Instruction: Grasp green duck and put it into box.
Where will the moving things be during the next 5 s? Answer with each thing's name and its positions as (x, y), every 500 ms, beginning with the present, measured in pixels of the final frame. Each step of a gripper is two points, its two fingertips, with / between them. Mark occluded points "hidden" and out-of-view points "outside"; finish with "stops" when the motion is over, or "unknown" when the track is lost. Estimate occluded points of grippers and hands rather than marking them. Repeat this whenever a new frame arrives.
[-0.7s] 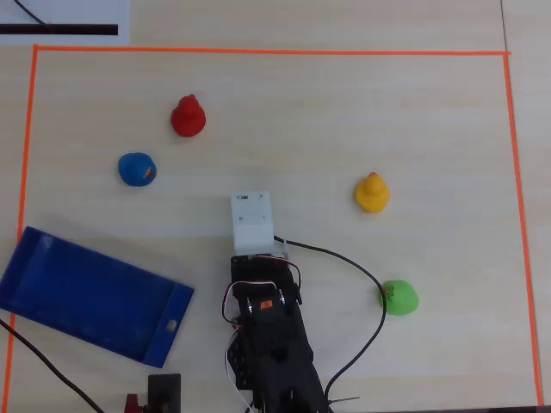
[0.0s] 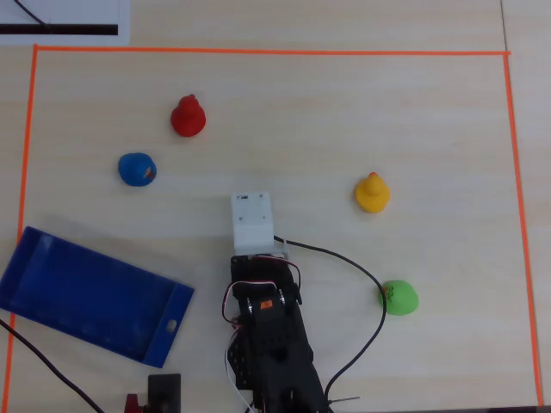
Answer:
gripper: (254, 256)/(249, 256) (254, 256)/(249, 256) (261, 255)/(255, 254) (288, 238)/(268, 234) (410, 229)/(405, 223) (462, 322)/(445, 281) (460, 296)/(444, 240) (442, 301)/(426, 248) (441, 310)/(425, 253) (426, 313)/(411, 257) (417, 319)/(401, 263)

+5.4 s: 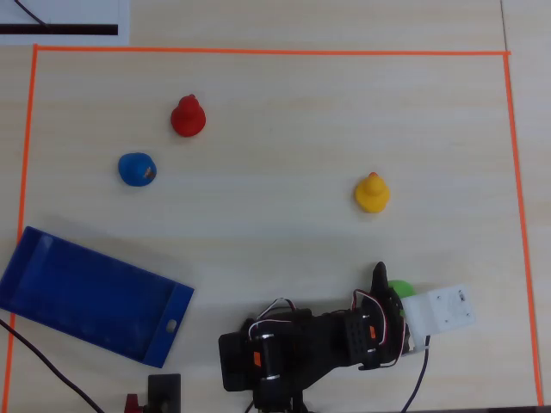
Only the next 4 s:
green duck: (399, 298) hidden (418, 247) (327, 257) (175, 274) hidden (73, 306) (69, 305) (69, 305)
gripper: (404, 324)/(388, 269) (403, 312)/(398, 297) (408, 296)/(406, 289) (307, 201)/(303, 194) (140, 275)/(131, 274) (95, 288)/(84, 290) (125, 249)/(62, 255) (234, 126)/(234, 126) (253, 212)/(253, 212)

